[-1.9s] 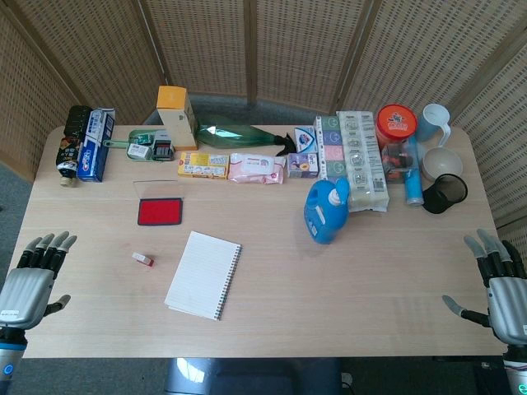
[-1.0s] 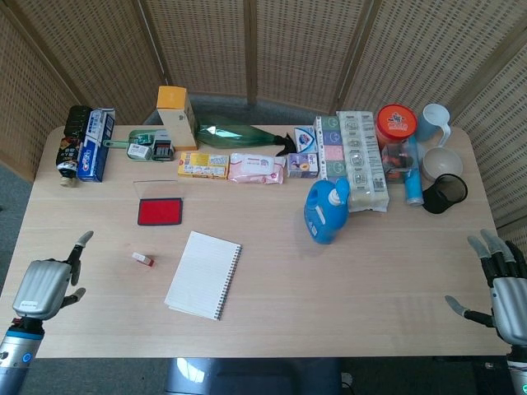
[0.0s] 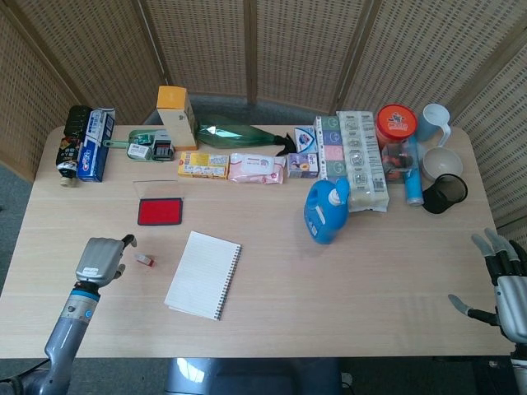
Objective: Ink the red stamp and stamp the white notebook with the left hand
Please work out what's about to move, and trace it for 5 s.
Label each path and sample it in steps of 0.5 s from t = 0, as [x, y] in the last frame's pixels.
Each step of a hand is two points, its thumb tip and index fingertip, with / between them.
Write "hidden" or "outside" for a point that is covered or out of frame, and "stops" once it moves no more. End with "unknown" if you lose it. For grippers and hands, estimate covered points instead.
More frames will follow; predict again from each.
small red and white stamp: [143, 259] [143, 259] [143, 259] [143, 259] [146, 258] [145, 247] [133, 220] [135, 213] [140, 214] stops
left robot hand: [124, 265]/[135, 245] [129, 264]/[139, 247] [134, 262]/[144, 249] [138, 260]/[146, 251] [140, 259]/[144, 252] [138, 248]/[142, 241] [127, 221]/[131, 214] [129, 214]/[135, 207] [135, 213]/[141, 207] stops

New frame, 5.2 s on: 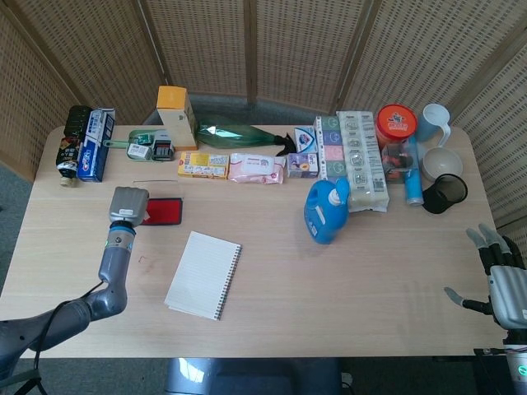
small red and white stamp: [143, 214] [144, 214] [144, 214] [149, 215] [159, 219] [181, 255] hidden hidden hidden hidden hidden
left robot hand: [138, 214]/[144, 208] [140, 214]/[145, 208] [140, 214]/[145, 208] [145, 215]/[151, 209] [156, 218]/[163, 212] [183, 256]/[189, 249] [205, 308]/[212, 303] [207, 310]/[214, 305] [209, 309]/[216, 304] stops

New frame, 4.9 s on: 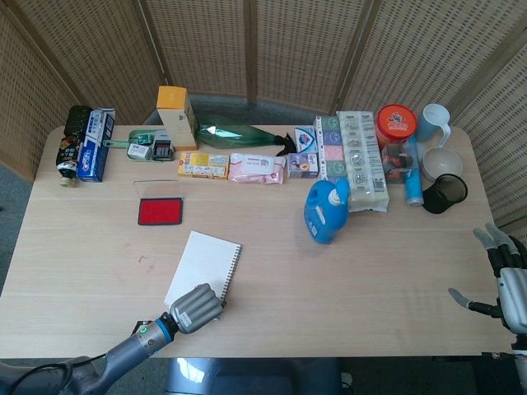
left robot hand: [211, 308]/[217, 303] [211, 307]/[217, 302] [211, 307]/[217, 302] [208, 302]/[215, 297] [188, 277]/[194, 272] [138, 252]/[145, 245] [142, 251]/[148, 244] [144, 253]/[151, 246] [146, 253]/[153, 246] [152, 253]/[158, 245] [150, 251]/[158, 239]

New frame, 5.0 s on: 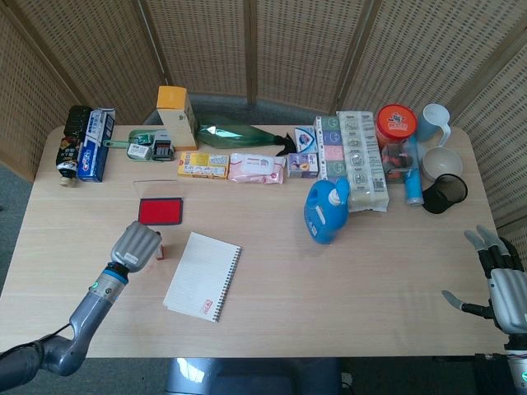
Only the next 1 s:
left robot hand: [150, 251]/[158, 239] [124, 247]/[137, 226] [72, 277]/[85, 233]

